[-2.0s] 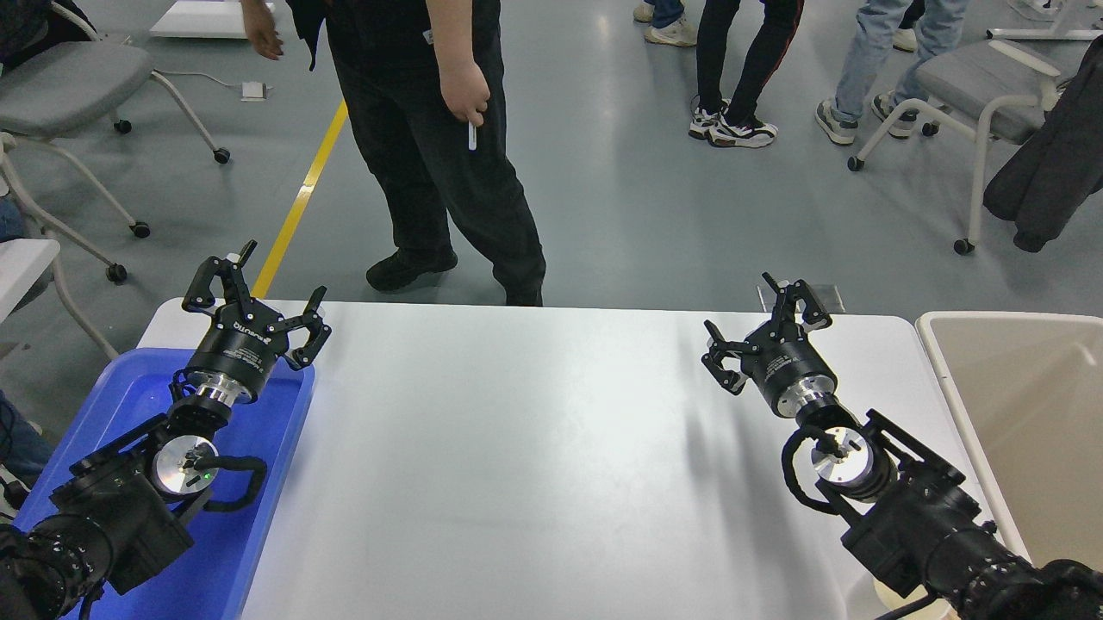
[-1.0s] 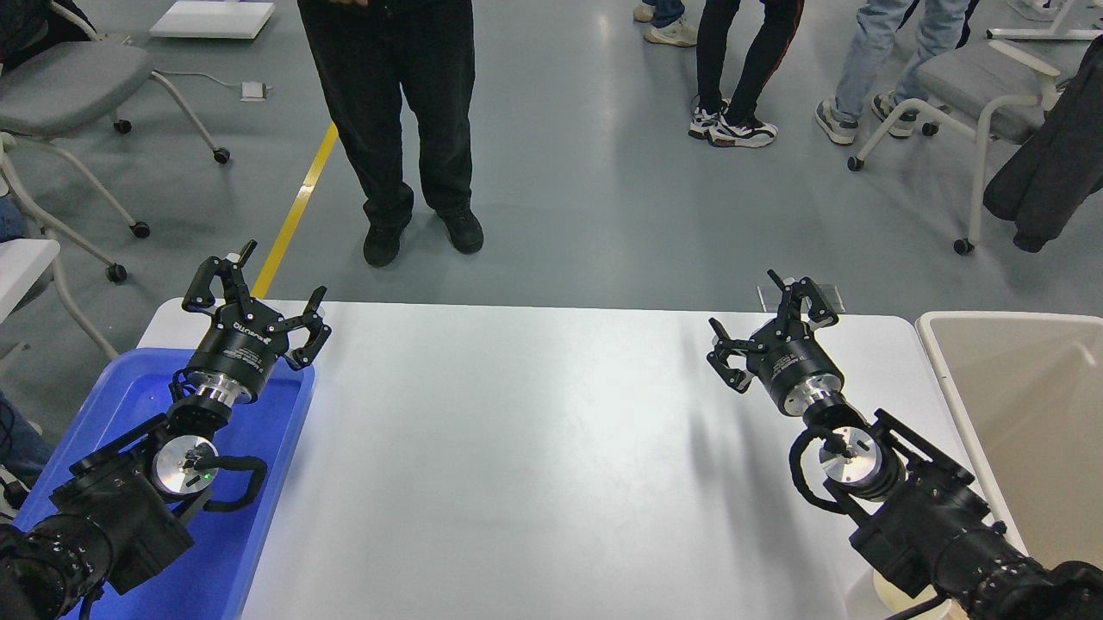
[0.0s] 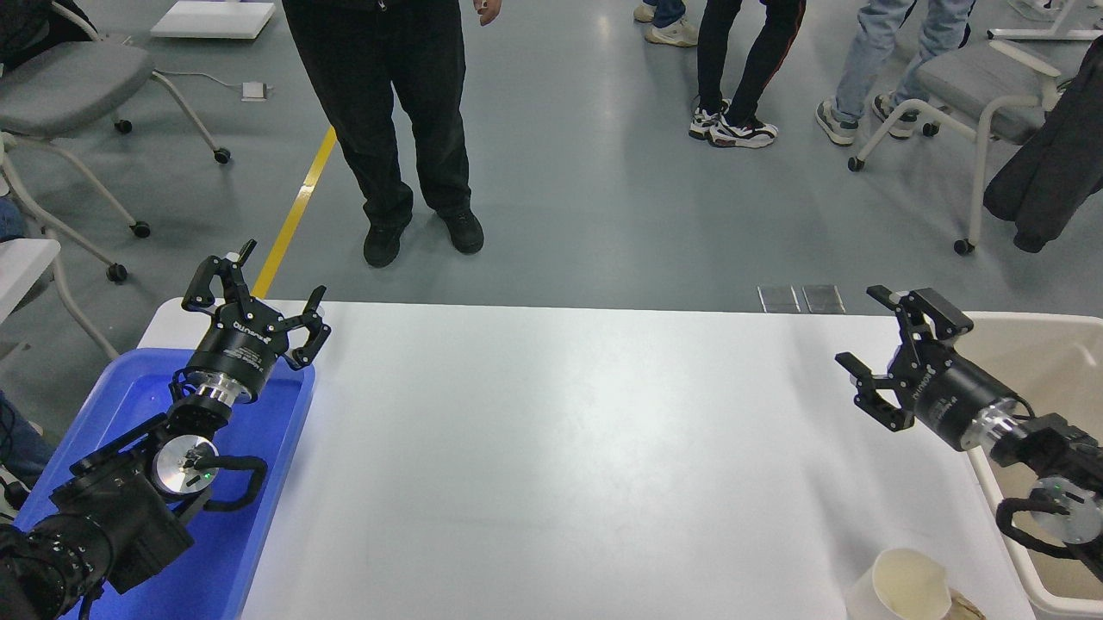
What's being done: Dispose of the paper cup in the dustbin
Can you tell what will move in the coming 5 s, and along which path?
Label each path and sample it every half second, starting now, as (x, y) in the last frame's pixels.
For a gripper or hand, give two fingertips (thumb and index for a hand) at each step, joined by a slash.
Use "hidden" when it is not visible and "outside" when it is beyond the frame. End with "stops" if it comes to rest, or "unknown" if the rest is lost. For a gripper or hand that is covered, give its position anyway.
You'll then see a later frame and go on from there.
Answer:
white paper cup: (898, 589) (898, 589) (898, 589) (898, 589) (898, 589) (898, 589) (898, 589) (908, 592) (908, 594) (913, 587) (970, 546)
human hand on the left: outside outside (290, 33)/(274, 36) (270, 24)/(256, 21) (282, 31)/(268, 35) (303, 34)/(289, 41) (297, 40)/(286, 50) (257, 5)/(241, 10) outside (264, 41)/(252, 59) (304, 13)/(291, 22)
human hand on the right: (477, 12)/(484, 24) (483, 4)/(488, 12) (460, 11)/(466, 23) (449, 15)/(455, 26) (458, 14)/(464, 26) (452, 15)/(458, 26) (454, 14)/(461, 24) outside outside (467, 10)/(479, 29) (442, 6)/(448, 22)
robot's right gripper: (871, 286)/(839, 347) (957, 328)/(963, 381) (975, 466)/(1017, 489) (947, 579)/(992, 567) (910, 581)/(952, 561) (897, 573)/(935, 555) (906, 581)/(939, 565) (916, 584)/(935, 575) (922, 587)/(922, 587) (926, 582)/(926, 582) (976, 542)/(976, 542)

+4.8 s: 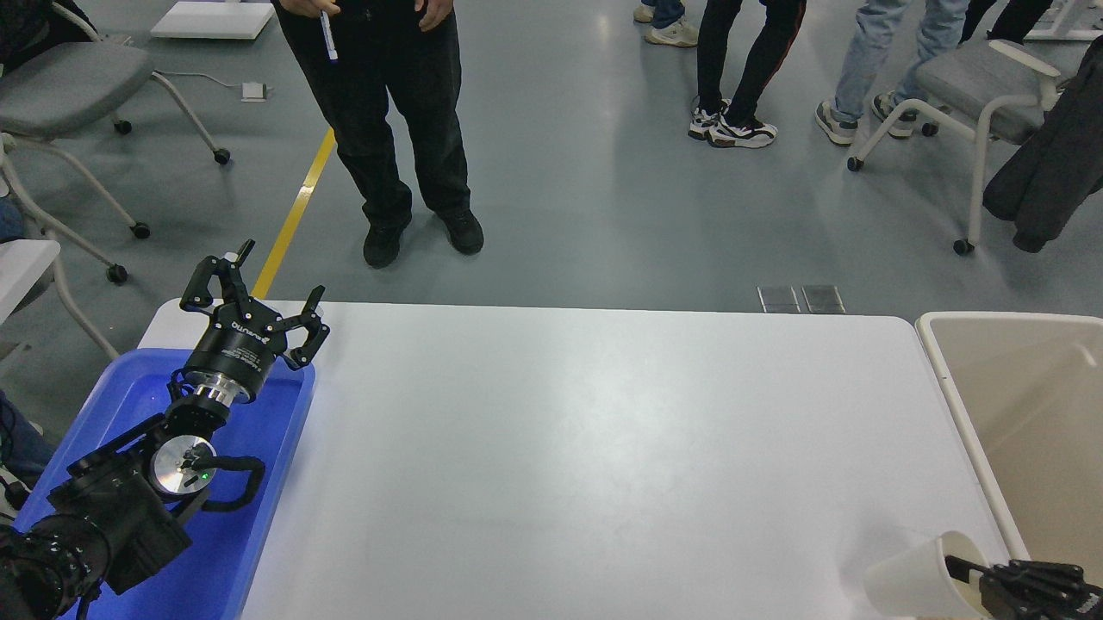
white paper cup: (926, 577) (1033, 504) (1085, 419) hidden hidden hidden hidden (1094, 406) (1096, 436) (1092, 467) hidden
human hand on the left: (338, 9)/(324, 15) (258, 19)/(246, 31) (292, 32)/(280, 43) (298, 30)/(286, 41) (302, 28)/(290, 40) (305, 28)/(293, 42) (305, 27)/(292, 44) (274, 14)/(261, 20) outside outside (270, 23)/(257, 29)
human hand on the right: (417, 9)/(422, 29) (477, 4)/(484, 12) (439, 24)/(444, 37) (442, 23)/(449, 36) (448, 21)/(455, 33) (453, 17)/(461, 26) (439, 10)/(454, 16) outside outside outside (403, 17)/(414, 21)
robot's right gripper: (940, 568)/(940, 568) (1038, 497)/(1038, 497) outside outside outside outside outside outside outside outside outside/(1091, 546)

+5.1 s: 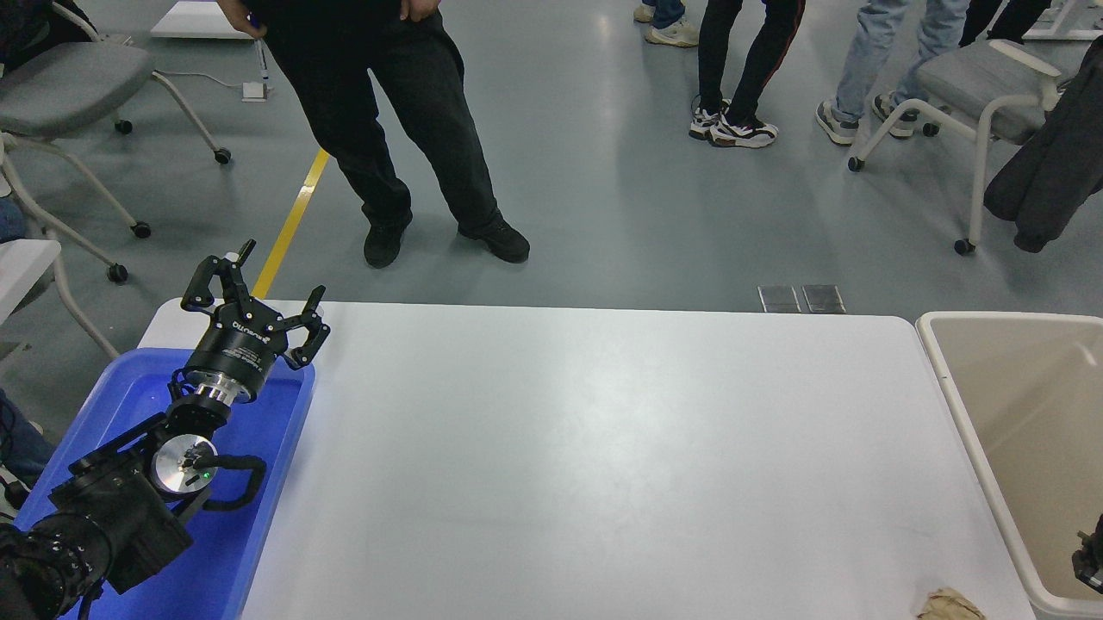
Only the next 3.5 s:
human hand on the left: (265, 29)/(255, 38) (262, 45)/(255, 57) (270, 57)/(264, 70) stops
human hand on the right: (403, 17)/(414, 21) (400, 29)/(410, 36) stops
robot's right gripper: outside/(1089, 546) outside/(1094, 532) outside (1087, 259)/(1058, 333) (880, 204)/(857, 274) (795, 215)/(764, 280) (787, 239)/(751, 298) (804, 268)/(756, 317)

